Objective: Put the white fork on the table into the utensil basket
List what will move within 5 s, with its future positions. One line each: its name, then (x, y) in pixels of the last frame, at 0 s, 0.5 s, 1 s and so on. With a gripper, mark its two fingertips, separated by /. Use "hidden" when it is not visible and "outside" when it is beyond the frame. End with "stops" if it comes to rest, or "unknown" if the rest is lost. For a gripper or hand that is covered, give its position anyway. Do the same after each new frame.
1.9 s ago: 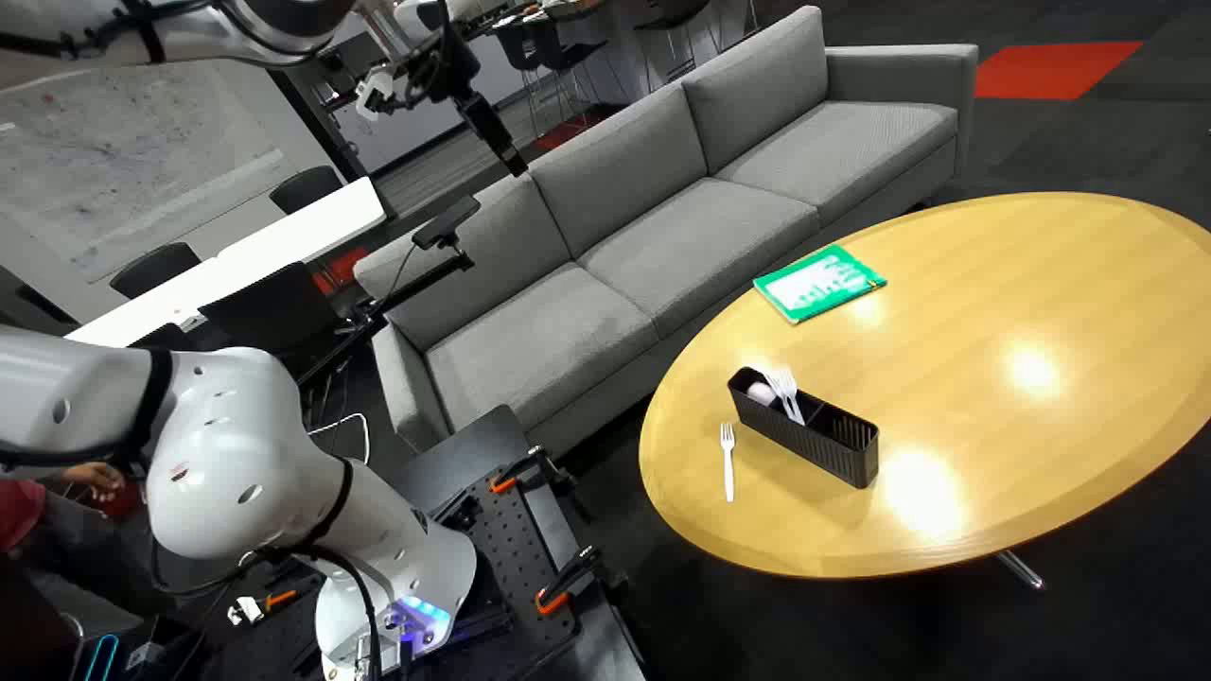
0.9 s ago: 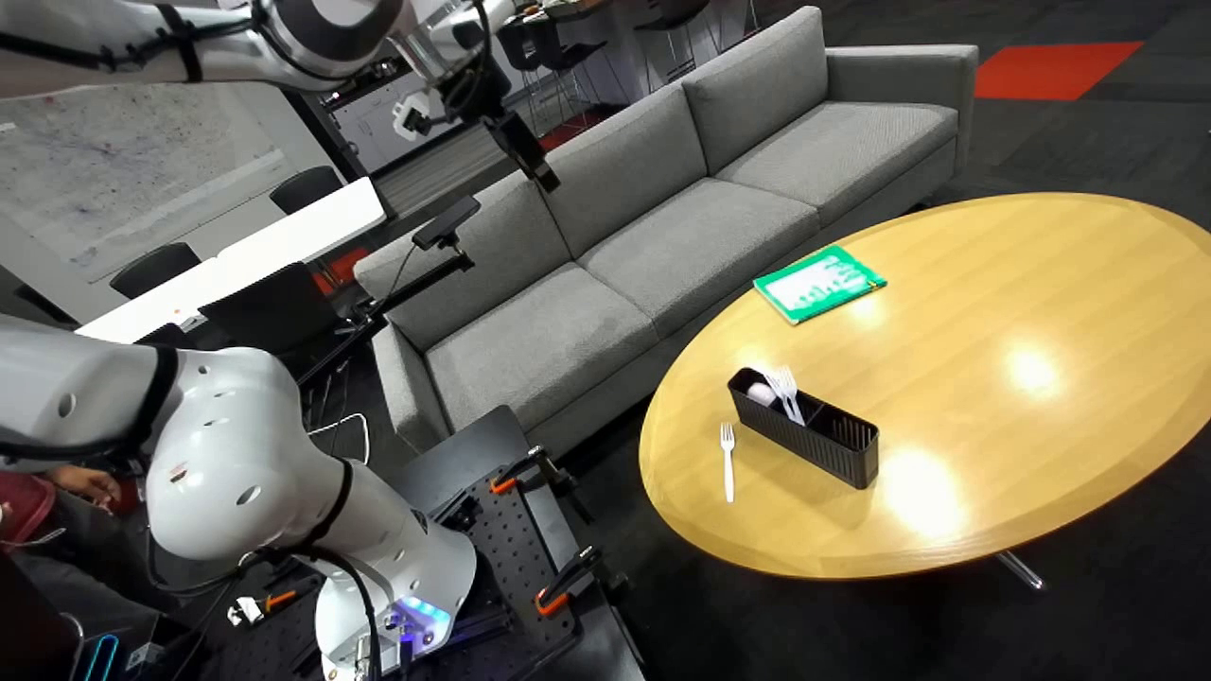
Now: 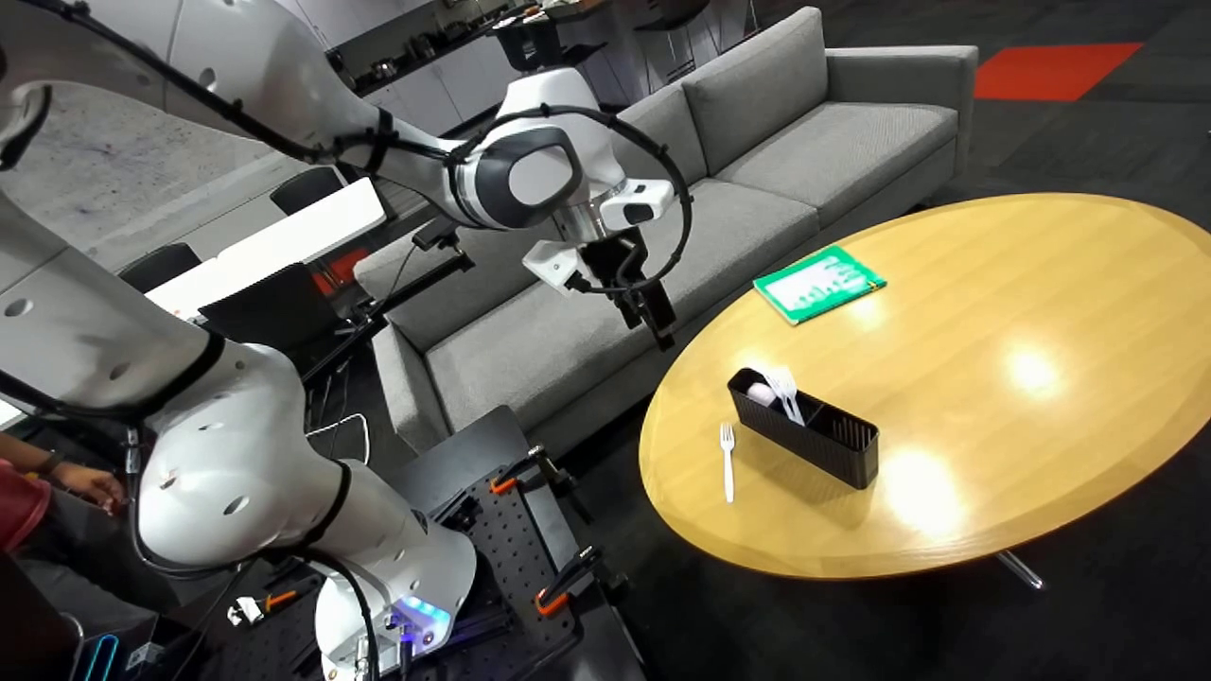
gripper: (669, 345)/(638, 325) (666, 349)/(634, 329) (673, 400)/(632, 381) (711, 443)/(669, 424) (730, 449)/(689, 433) (735, 454)/(694, 440) (737, 457)/(696, 443) (738, 460)/(697, 446) (741, 467)/(706, 454) (732, 468)/(721, 463) (728, 463)/(722, 460)

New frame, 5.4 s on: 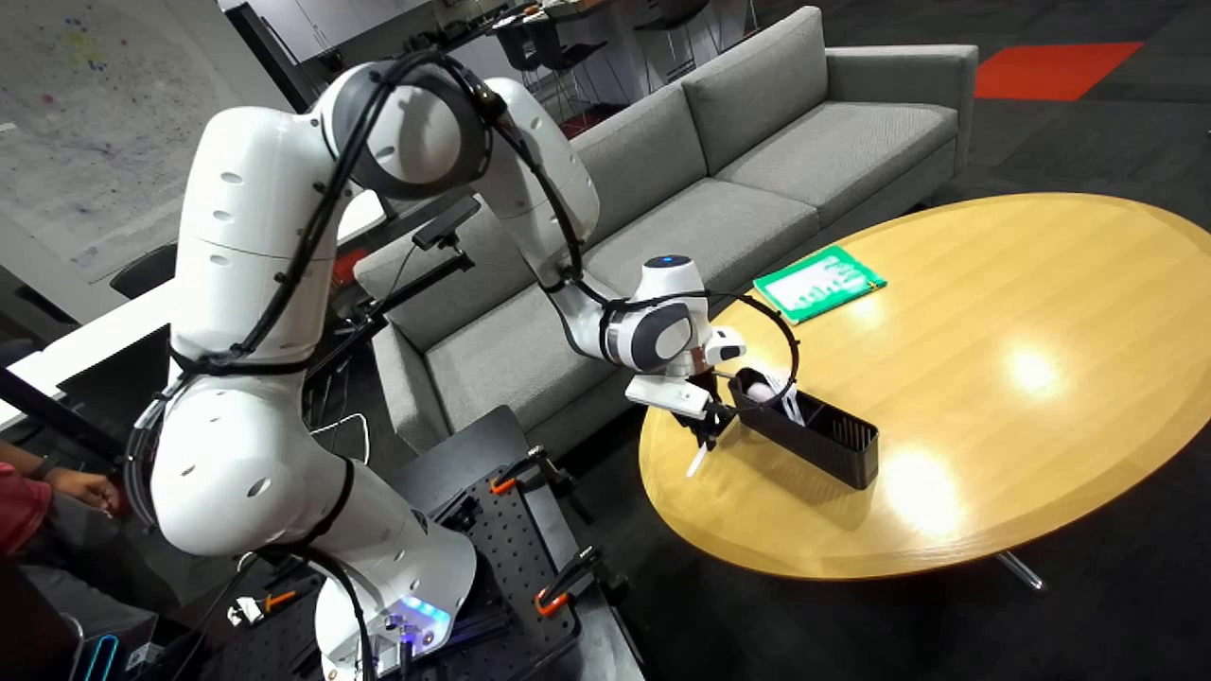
white plastic fork: (711, 439) (702, 401) (712, 357) (737, 334) (778, 338) (819, 342) (848, 362) (857, 382) (859, 391) (859, 397) (859, 403)
gripper: (712, 446)/(706, 444) (702, 410)/(696, 408) (712, 357)/(707, 353) (723, 339)/(718, 335) (753, 366)/(749, 362) (822, 361)/(819, 356) (847, 362)/(846, 357) (860, 390)/(860, 385) (862, 387)/(861, 382) (869, 397)/(869, 392) (863, 404)/(863, 399)

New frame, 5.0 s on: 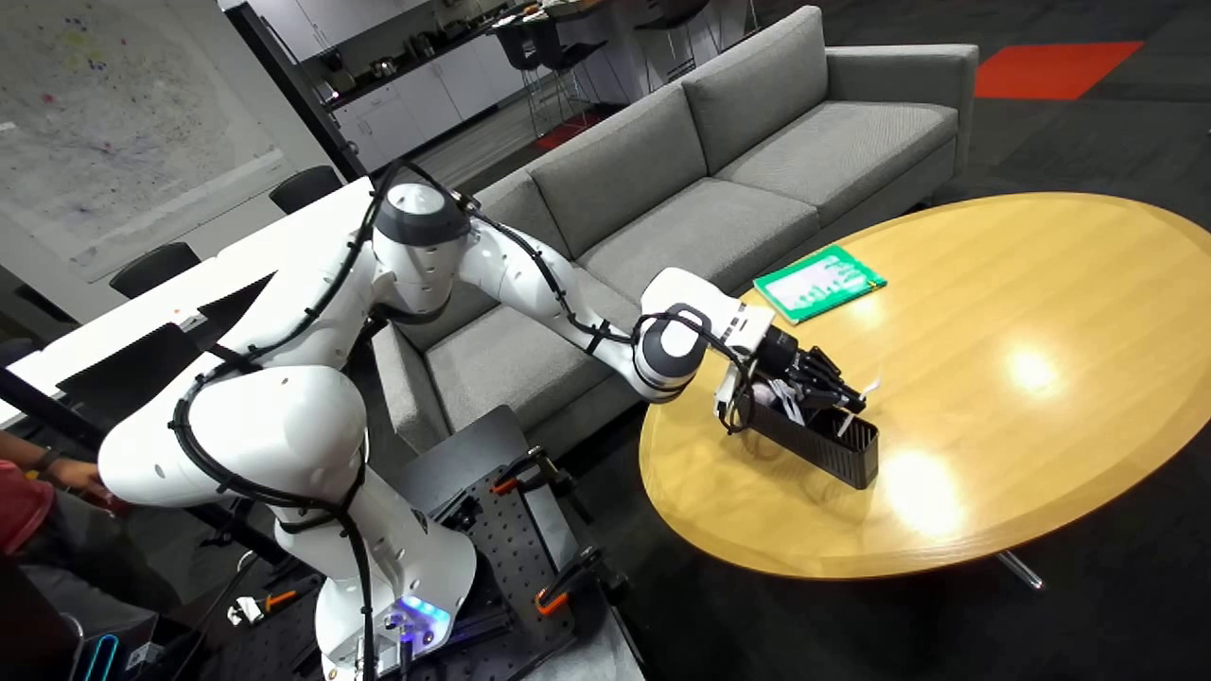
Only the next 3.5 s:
white plastic fork: (859, 403) (850, 413) (851, 445) stops
gripper: (863, 404)/(863, 399) (852, 410)/(852, 405) (848, 417)/(849, 394) (849, 395)/(851, 361) (849, 362)/(836, 334) (834, 337)/(804, 318) (800, 342)/(758, 328) (790, 342)/(747, 328)

